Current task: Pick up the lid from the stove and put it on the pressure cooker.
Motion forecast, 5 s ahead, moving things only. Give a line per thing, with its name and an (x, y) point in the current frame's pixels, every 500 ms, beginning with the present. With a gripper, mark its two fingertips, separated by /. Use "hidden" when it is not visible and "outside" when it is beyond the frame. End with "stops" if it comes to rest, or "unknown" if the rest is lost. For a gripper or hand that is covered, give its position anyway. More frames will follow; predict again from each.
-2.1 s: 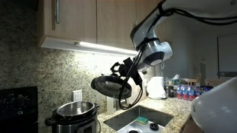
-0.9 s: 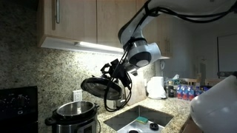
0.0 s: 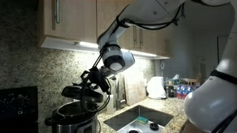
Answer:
black pressure cooker lid: (82, 93) (76, 102) (73, 106) (73, 108) stops
gripper: (82, 86)/(81, 85) (69, 94)/(68, 92) (66, 99)/(65, 97) (67, 97)/(66, 95) (68, 98)/(67, 96) (68, 101)/(67, 100) (66, 102)/(64, 101) (65, 103)/(64, 102) (64, 104)/(62, 103) (70, 100)/(68, 99) (73, 98)/(72, 97)

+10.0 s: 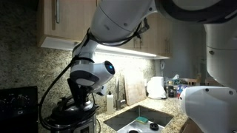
gripper: (76, 98)/(76, 97) (77, 99)/(77, 98) (77, 99)/(77, 98) (76, 99)/(76, 96) (76, 99)/(77, 90) (76, 99)/(78, 86) (74, 103)/(75, 89) (84, 104)/(83, 89) (95, 101)/(92, 87) (109, 107)/(102, 94) (118, 111)/(107, 101)

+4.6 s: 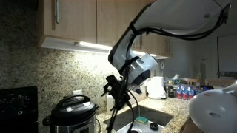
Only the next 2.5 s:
gripper: (111, 109)/(103, 97) (121, 110)/(109, 101) (132, 101)/(117, 94) (140, 93)/(125, 87) (145, 93)/(131, 85) (148, 91)/(135, 83)

